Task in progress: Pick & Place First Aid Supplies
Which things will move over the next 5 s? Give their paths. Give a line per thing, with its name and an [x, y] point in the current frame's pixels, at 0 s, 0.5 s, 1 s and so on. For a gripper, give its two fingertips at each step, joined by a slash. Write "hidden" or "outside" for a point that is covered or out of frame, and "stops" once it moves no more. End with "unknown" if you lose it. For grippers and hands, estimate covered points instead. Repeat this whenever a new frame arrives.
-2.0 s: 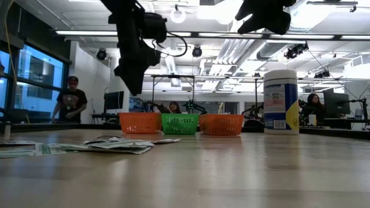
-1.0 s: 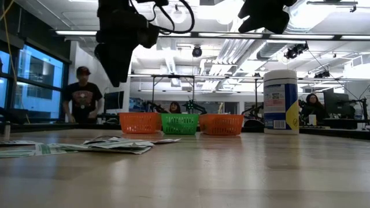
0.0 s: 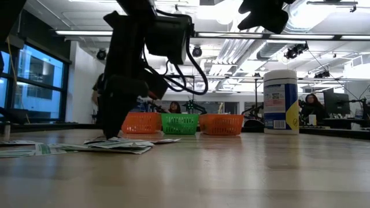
beige wrapped bandage: [104, 139] [103, 139] [109, 129] [118, 113] [139, 92] [149, 91] [144, 104] hidden hidden hidden hidden
robot's left gripper: [106, 137]/[108, 143] [108, 140]/[108, 143] [104, 136]/[104, 136] [113, 121]/[113, 121] [138, 91]/[138, 91] [154, 90]/[154, 90] [147, 102]/[147, 102] [139, 110]/[139, 110] [139, 106]/[144, 105] [149, 96]/[153, 94] [150, 91]/[156, 87]
robot's right gripper: [240, 15]/[240, 28] [239, 15]/[239, 28] [239, 15]/[239, 28] [239, 15]/[239, 28] [239, 14]/[240, 28] [236, 15]/[238, 28] [232, 19]/[236, 31] [231, 20]/[236, 31] [233, 19]/[237, 31] [234, 19]/[238, 31] [263, 24]/[266, 34]

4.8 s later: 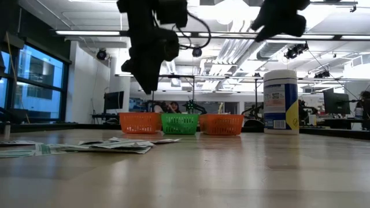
small wrapped bandage: [165, 141] [165, 141] [165, 141] [165, 141] [165, 141] [165, 140] [158, 138] [143, 116] [144, 103] [145, 105] [146, 107]
robot's left gripper: [149, 93]/[154, 90] [158, 96]/[170, 90] [154, 121]/[167, 119] [158, 132]/[173, 131] [151, 149]/[165, 153] [154, 152]/[158, 153] [154, 143]/[154, 143] [143, 117]/[143, 117] [145, 95]/[145, 95] [143, 99]/[143, 99] [147, 108]/[147, 108]
robot's right gripper: [252, 31]/[255, 41] [272, 21]/[273, 31] [277, 23]/[277, 33] [278, 24]/[278, 34] [279, 25]/[279, 35] [279, 25]/[279, 35] [279, 25]/[279, 35] [278, 25]/[279, 35] [275, 26]/[277, 35] [273, 26]/[276, 35] [272, 26]/[275, 35]

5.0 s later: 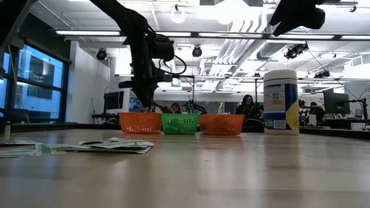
robot's left gripper: [147, 108]/[147, 108] [142, 115]/[147, 115] [138, 101]/[148, 102] [136, 82]/[144, 83] [131, 59]/[138, 58] [107, 61]/[115, 53] outside outside outside outside outside
robot's right gripper: [272, 26]/[275, 35] [273, 26]/[276, 35] [275, 25]/[277, 35] [277, 23]/[279, 34] [279, 20]/[280, 31] [290, 5]/[289, 18] [294, 2]/[292, 16] [294, 2]/[293, 16] [297, 1]/[295, 16] stops

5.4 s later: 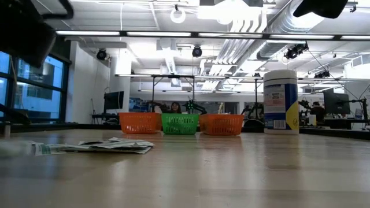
white and green packet: [8, 149] [94, 50] [166, 23] [188, 14] [193, 12] [196, 13] [199, 14] [198, 13] [198, 12] [200, 20] [210, 56]
robot's left gripper: outside [83, 60]/[83, 60] [156, 35]/[156, 35] [176, 27]/[176, 27] [183, 24]/[183, 24] [193, 21]/[193, 21] [193, 22]/[193, 22] [193, 22]/[193, 22] [193, 23]/[193, 22] [180, 28]/[193, 25] [136, 27]/[148, 29]
robot's right gripper: [300, 1]/[297, 16] outside outside/[233, 2] outside/[211, 10] outside/[206, 2] outside/[206, 11] [208, 1]/[212, 19] [206, 1]/[209, 15] [208, 6]/[208, 6] [208, 9]/[208, 9] [216, 44]/[216, 44]

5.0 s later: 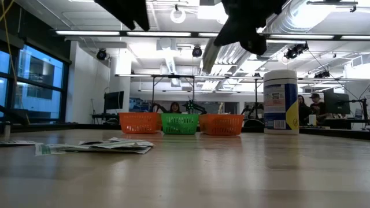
white and green packet: [210, 56] [208, 69] [214, 84] [216, 114] hidden hidden hidden hidden hidden hidden hidden
robot's left gripper: [136, 27]/[148, 29] [105, 47]/[117, 45] [91, 55]/[100, 50] [100, 58]/[107, 53] [104, 61]/[111, 57] [108, 60]/[115, 55] [108, 61]/[114, 54] [105, 66]/[109, 55] [82, 68]/[84, 57] [42, 86]/[45, 74] [9, 117]/[9, 111]
robot's right gripper: [216, 44]/[216, 44] [213, 60]/[213, 60] [217, 76]/[217, 76] [218, 109]/[218, 109] [224, 114]/[224, 114] [221, 112]/[226, 114] [220, 87]/[228, 93] [221, 62]/[227, 69] [223, 58]/[228, 65] [225, 53]/[230, 61] [232, 51]/[235, 60]

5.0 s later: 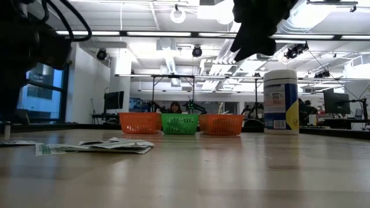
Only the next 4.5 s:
white printed packet: [17, 143] [17, 143] [17, 142] [15, 141] [13, 139] [43, 113] [112, 55] hidden hidden hidden
robot's left gripper: [9, 117]/[9, 111] outside/[5, 132] outside outside outside [26, 130]/[26, 130] [115, 61]/[115, 61] outside outside outside
robot's right gripper: [232, 51]/[235, 60] [241, 55]/[244, 63] [244, 57]/[247, 65] [244, 58]/[248, 66] [246, 56]/[249, 64] [236, 36]/[238, 48] [220, 14]/[222, 29] outside outside outside

